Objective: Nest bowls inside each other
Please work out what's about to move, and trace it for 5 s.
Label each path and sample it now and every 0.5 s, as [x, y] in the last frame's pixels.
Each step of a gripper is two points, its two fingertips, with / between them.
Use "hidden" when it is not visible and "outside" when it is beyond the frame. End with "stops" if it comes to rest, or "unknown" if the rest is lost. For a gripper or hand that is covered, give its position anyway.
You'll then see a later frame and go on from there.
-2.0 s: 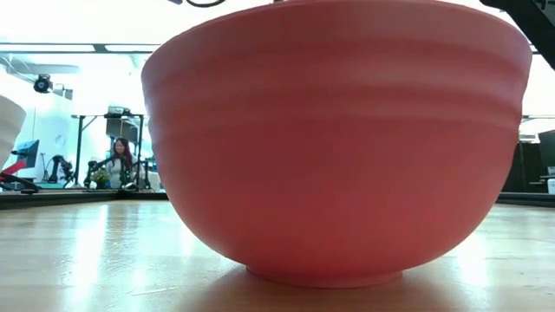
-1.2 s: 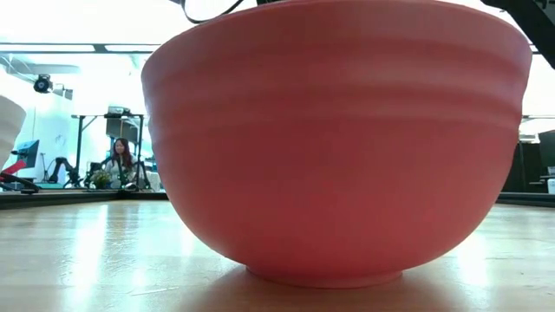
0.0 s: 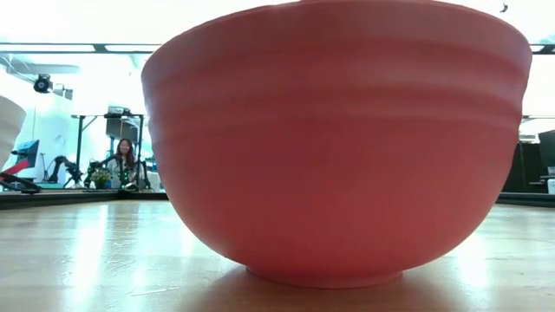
left gripper: outside outside outside [0, 94]/[0, 90] [0, 130]/[0, 126] [0, 127]/[0, 124] outside outside outside [247, 13]/[258, 9] [252, 19]/[263, 14]

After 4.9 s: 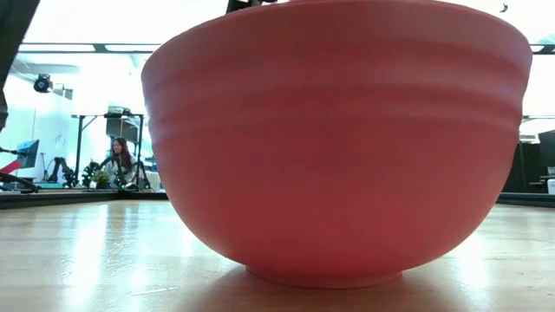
white bowl: hidden [304, 19] [312, 31] hidden hidden hidden hidden hidden hidden hidden hidden
left gripper: [251, 17]/[263, 13] [254, 24]/[265, 20] [258, 31]/[270, 27] [262, 40]/[274, 35] [261, 44]/[278, 36] [251, 42]/[279, 29] [244, 28]/[277, 16] [243, 20]/[276, 9] outside outside outside

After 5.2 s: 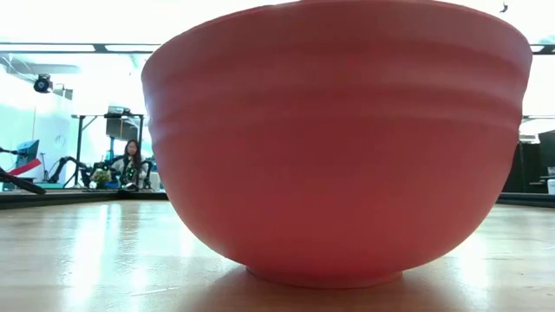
coral red bowl: [336, 139] [336, 139] [336, 139] [336, 139] [322, 150] [347, 93] hidden hidden hidden [292, 7] [314, 19]
left gripper: outside outside [80, 75]/[219, 65] [100, 167]/[242, 152] [152, 179]/[210, 169] [209, 102]/[225, 96] outside outside outside outside [252, 18]/[263, 13]

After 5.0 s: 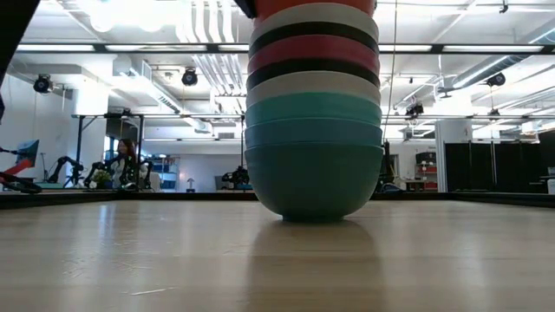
coral red bowl: [314, 19] [316, 28] [315, 33] [314, 36] [314, 37] [314, 39] stops
left gripper: [252, 18]/[263, 13] [257, 25]/[270, 18] outside outside outside outside outside [279, 9]/[283, 13] [279, 15]/[283, 20] [278, 9]/[282, 11] [273, 0]/[277, 0]
right gripper: outside outside outside outside outside outside outside [349, 3]/[350, 10] [353, 11]/[355, 26] [354, 10]/[356, 21] [352, 0]/[354, 0]

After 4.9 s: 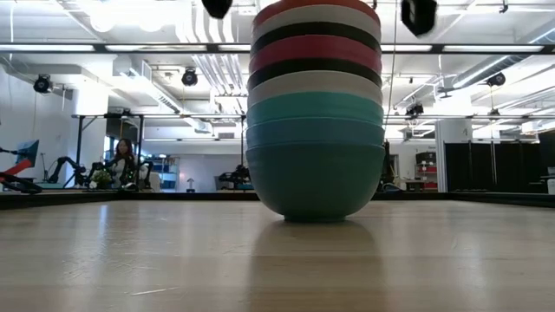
left gripper: [273, 0]/[277, 0] outside outside [140, 0]/[142, 0] [140, 28]/[142, 30] [146, 74]/[147, 76] [148, 103]/[149, 106] [148, 123]/[148, 126] [148, 130]/[148, 133] stops
right gripper: [352, 0]/[354, 0] outside outside [460, 0]/[453, 0] [453, 0]/[444, 0] [438, 35]/[433, 40] [434, 83]/[432, 86] [433, 97]/[432, 99] stops

